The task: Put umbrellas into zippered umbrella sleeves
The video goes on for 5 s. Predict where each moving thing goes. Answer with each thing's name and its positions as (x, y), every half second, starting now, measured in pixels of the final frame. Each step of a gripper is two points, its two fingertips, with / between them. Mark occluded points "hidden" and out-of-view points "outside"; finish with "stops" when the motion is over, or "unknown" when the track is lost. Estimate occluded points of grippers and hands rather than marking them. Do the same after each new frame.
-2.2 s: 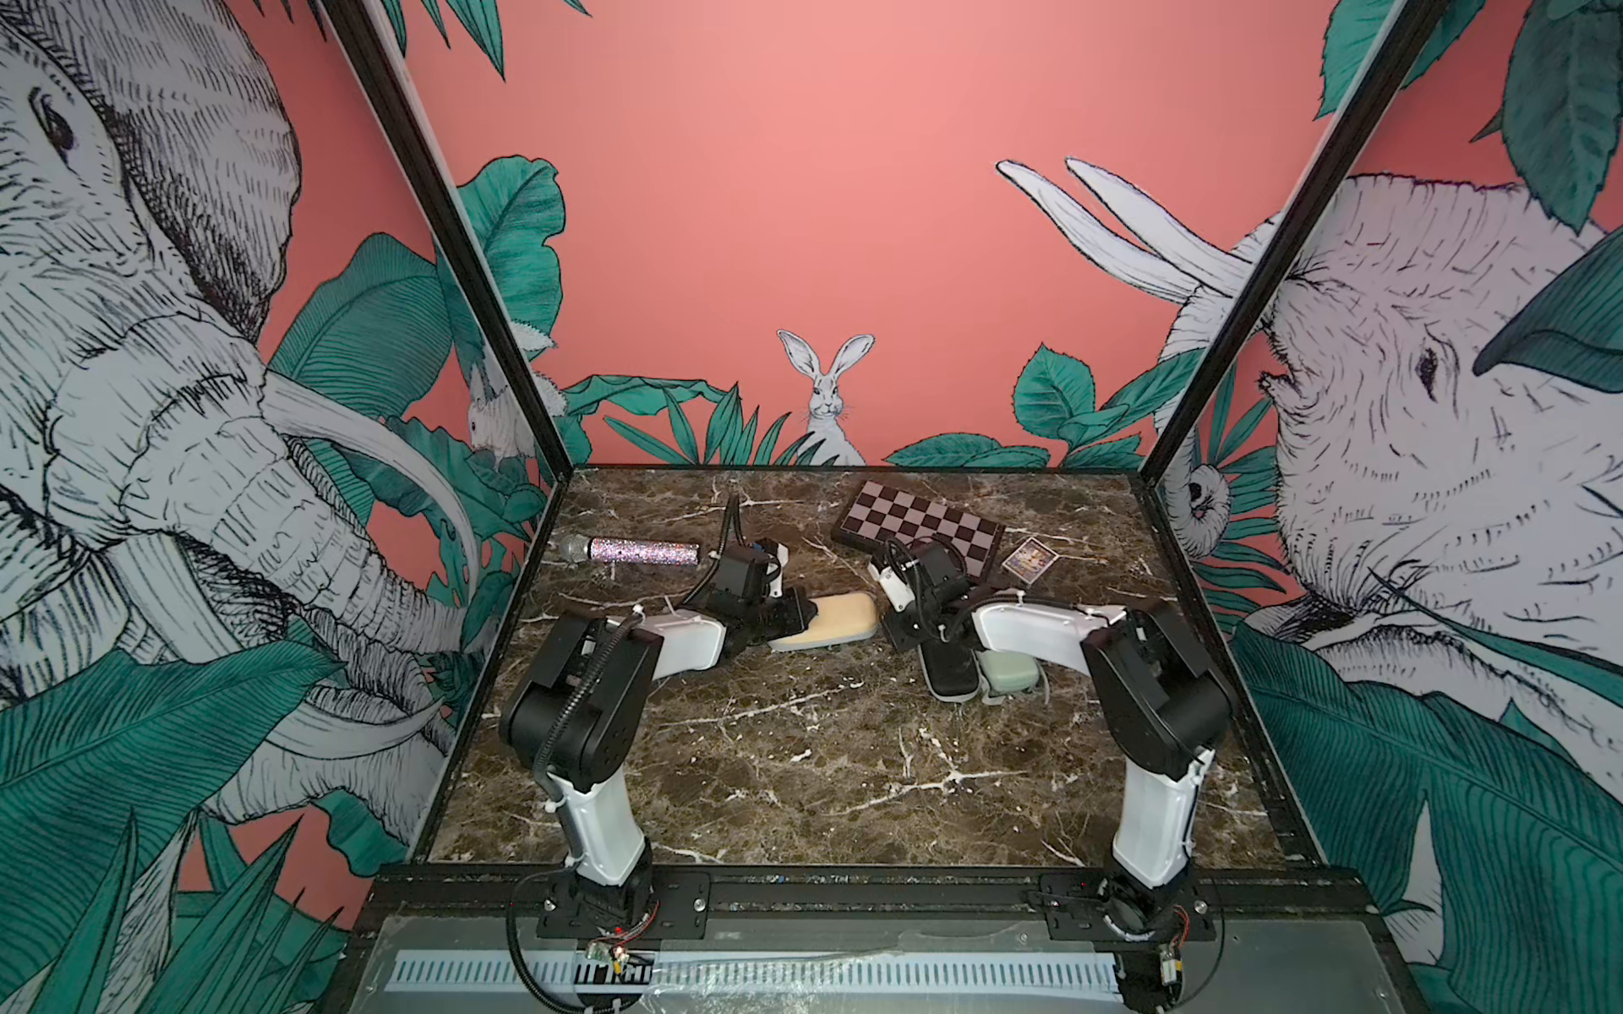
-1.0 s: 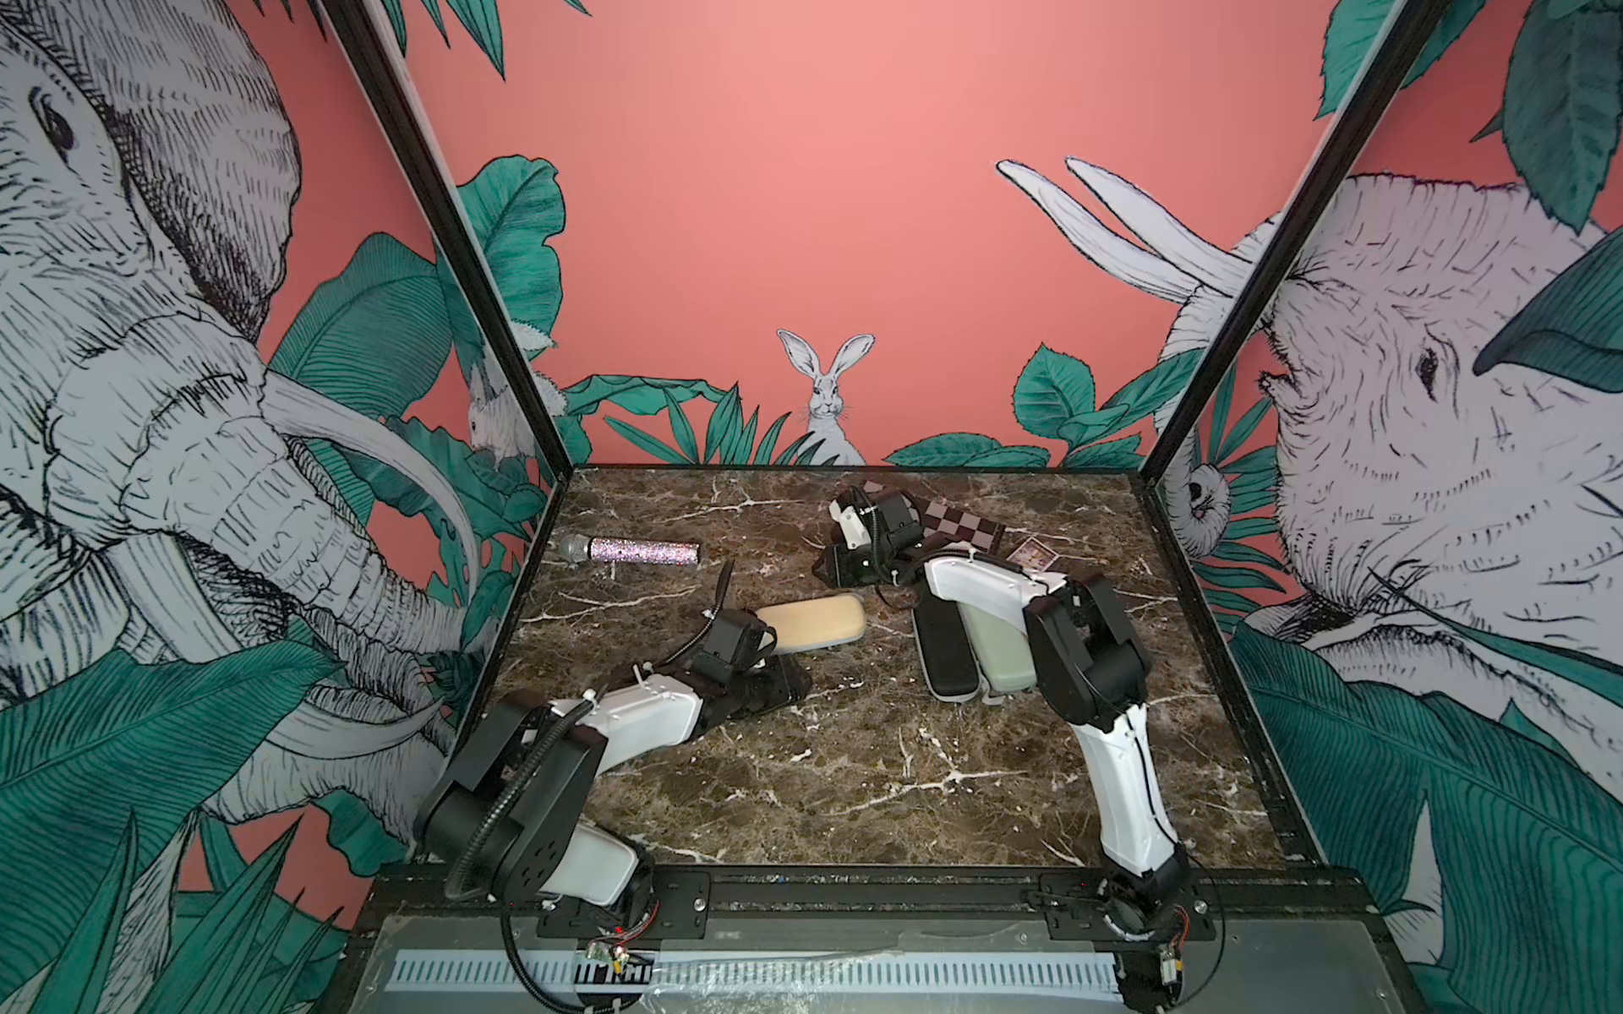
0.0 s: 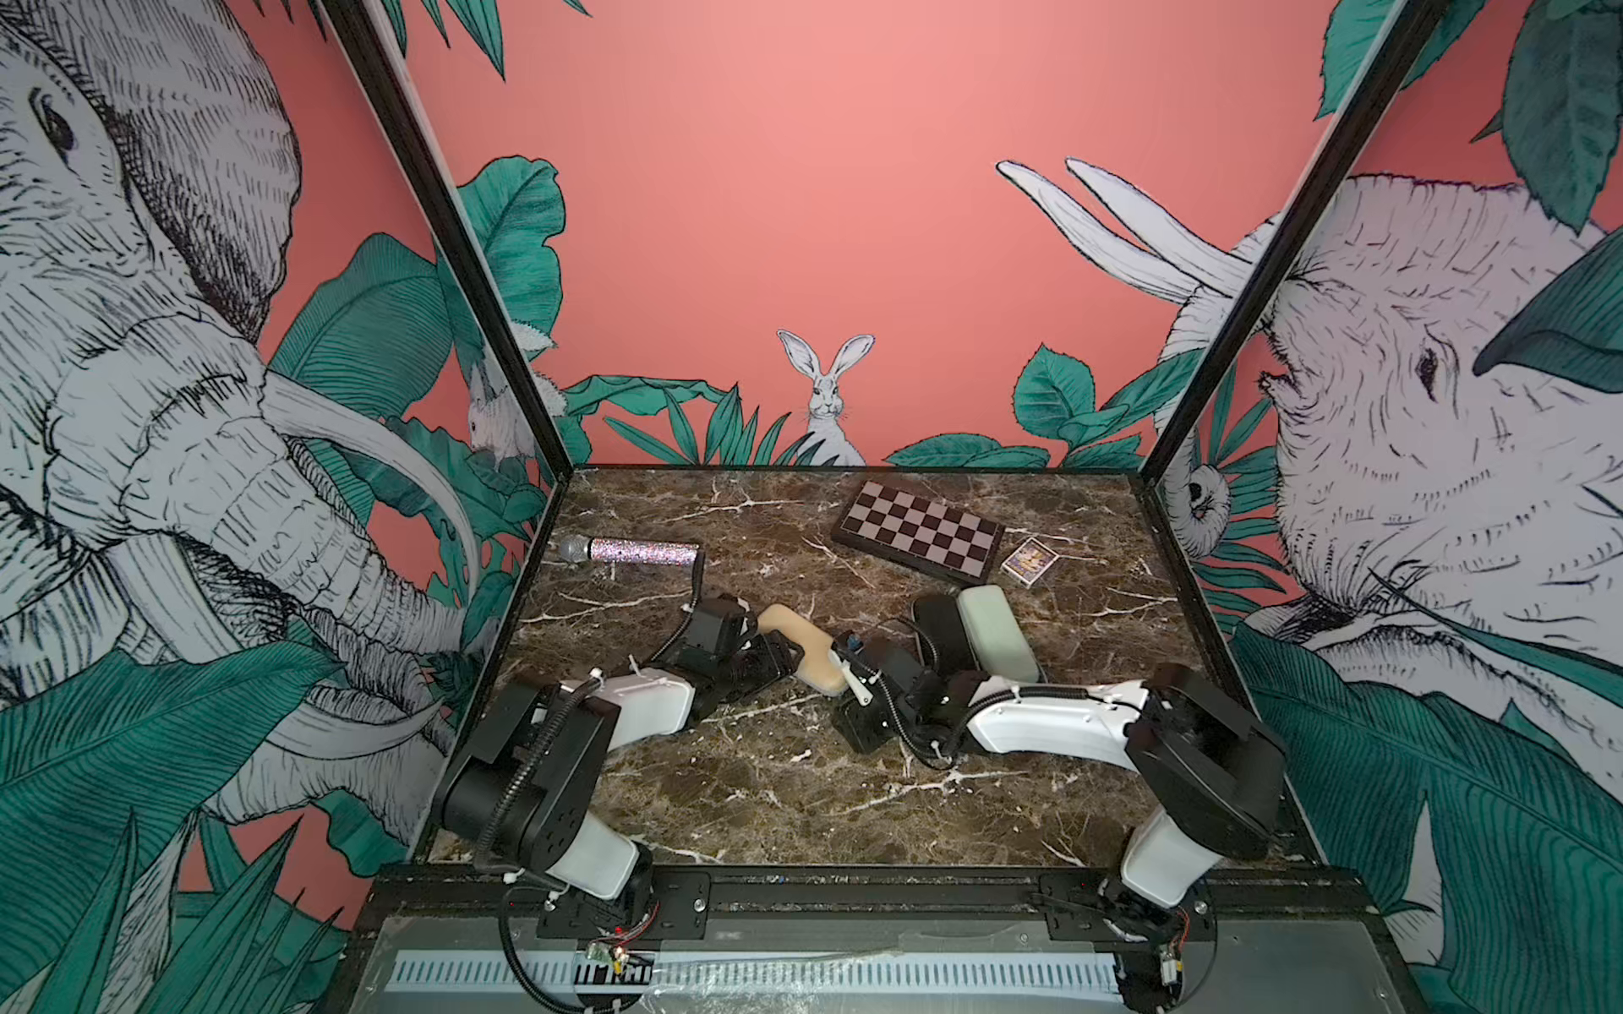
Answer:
beige zippered umbrella sleeve: (806, 649) (804, 644) (804, 639) (805, 635) (806, 632) (806, 629) (815, 622) (815, 625) (832, 641) (844, 634) (865, 619)
robot's left gripper: (774, 672)/(803, 654) (779, 668)/(804, 653) (782, 663)/(803, 651) (782, 659)/(802, 648) (785, 660)/(804, 649) (785, 654)/(803, 644) (792, 652)/(806, 644) (784, 656)/(807, 643) (805, 643)/(822, 633) (819, 644)/(823, 642) (820, 654)/(824, 653)
robot's right gripper: (835, 720)/(861, 702) (828, 706)/(846, 693) (852, 684)/(853, 684) (868, 672)/(876, 668) (823, 702)/(846, 687) (838, 681)/(841, 679) (872, 651)/(873, 651) (867, 653)/(868, 653) (826, 709)/(828, 708) (850, 697)/(851, 697) (872, 680)/(873, 680)

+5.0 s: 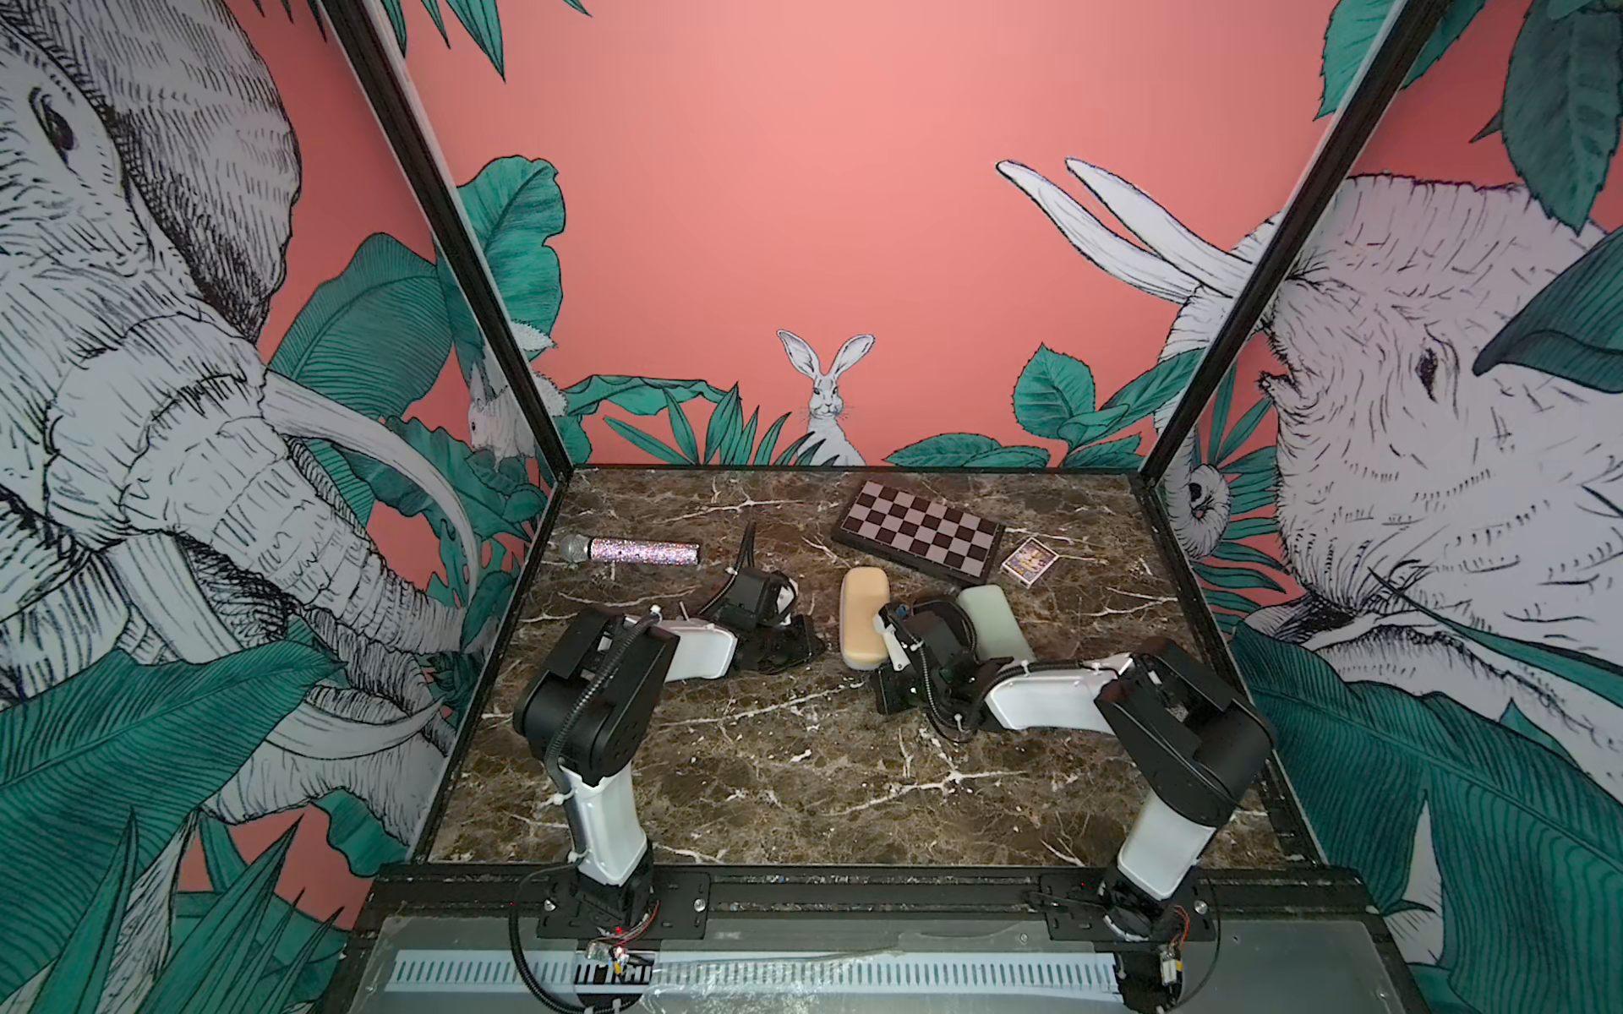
beige zippered umbrella sleeve: (865, 619) (865, 619) (865, 619) (862, 617) (855, 616) (849, 621) (832, 634) stops
robot's left gripper: (820, 654)/(824, 653) (805, 652)/(819, 648) (812, 654)/(849, 642) (827, 656)/(856, 640) (826, 652)/(860, 633) (836, 647)/(863, 620) (836, 658)/(846, 641) stops
robot's right gripper: (872, 680)/(873, 680) (899, 655)/(918, 647) (880, 677)/(901, 665) (870, 680)/(889, 670) (873, 667)/(875, 666) (853, 674)/(853, 673) (855, 689)/(856, 688) (875, 684)/(876, 683) (841, 692)/(854, 685) (847, 681)/(849, 681) (870, 664)/(872, 663)

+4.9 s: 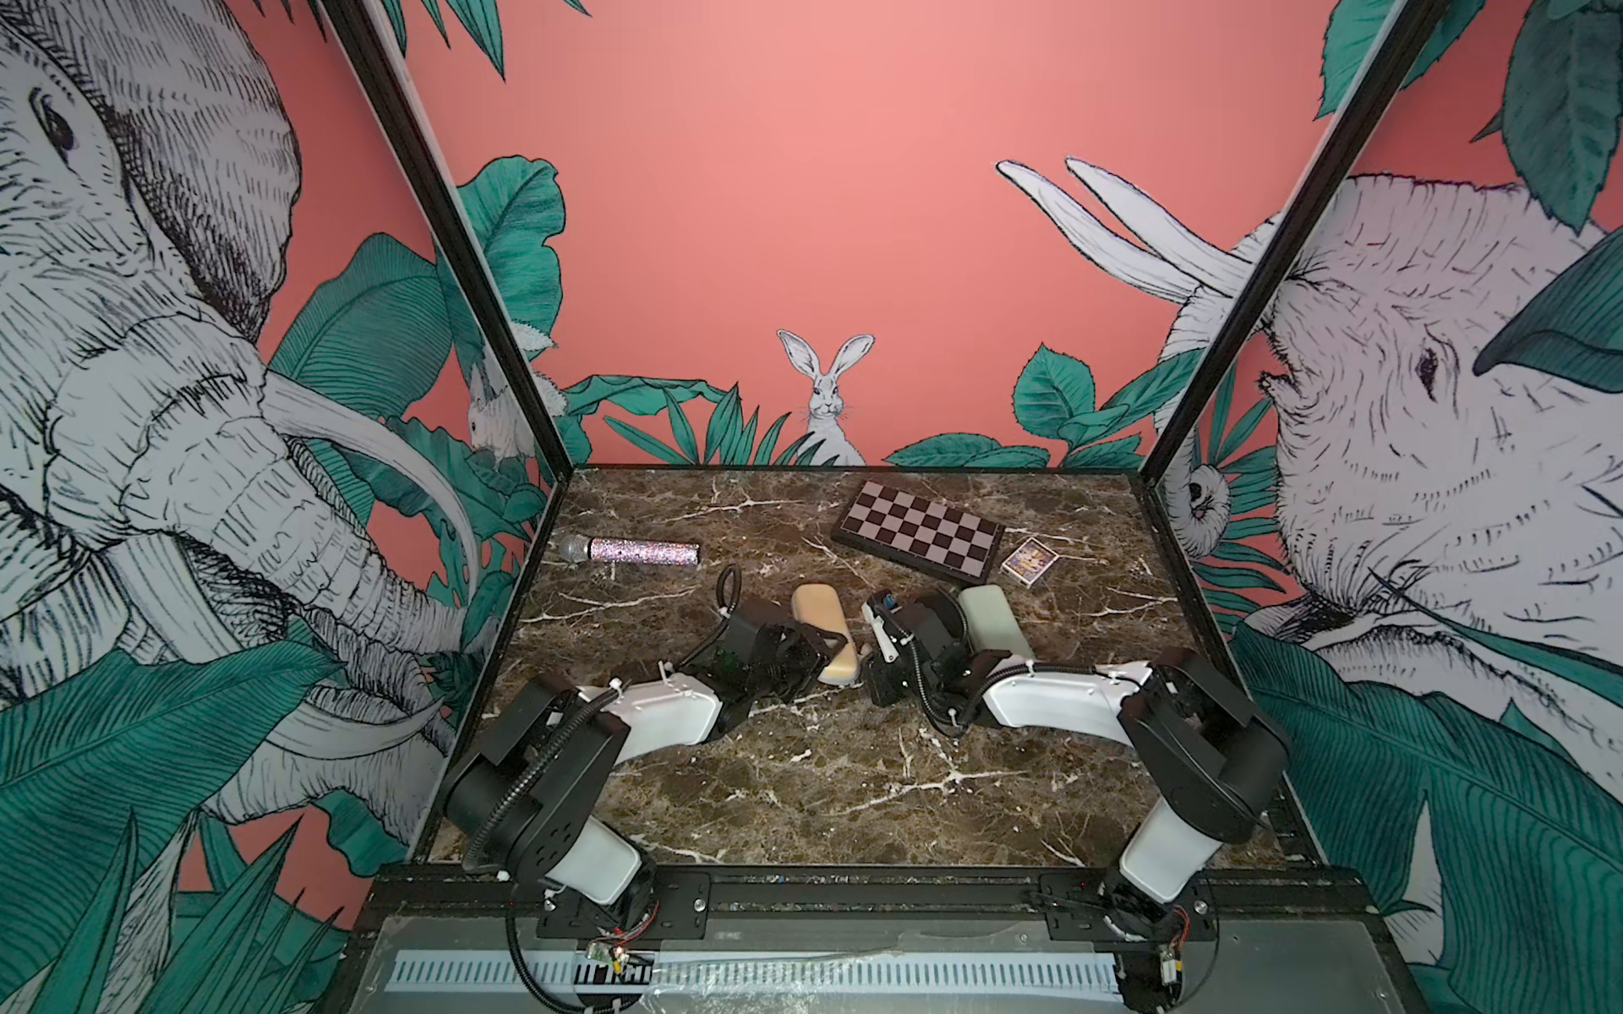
beige zippered umbrella sleeve: (824, 634) (827, 601) (829, 581) (835, 579) (834, 578) (837, 575) (842, 573) (840, 619) (837, 648) stops
robot's left gripper: (833, 660)/(845, 642) (829, 625)/(845, 613) (831, 605)/(849, 595) (837, 603)/(856, 594) (836, 605)/(855, 596) (839, 603)/(858, 594) (842, 602)/(861, 593) (847, 625)/(865, 616) (845, 670)/(859, 658) (805, 673)/(844, 651) (717, 630)/(766, 622)
robot's right gripper: (868, 665)/(870, 664) (866, 687)/(883, 676) (830, 678)/(851, 664) (834, 662)/(858, 650) (835, 645)/(855, 635) (850, 638)/(852, 637) (863, 624)/(864, 623) (875, 632)/(891, 623) (929, 618)/(949, 611) (937, 629)/(957, 622) (1028, 598)/(1073, 591)

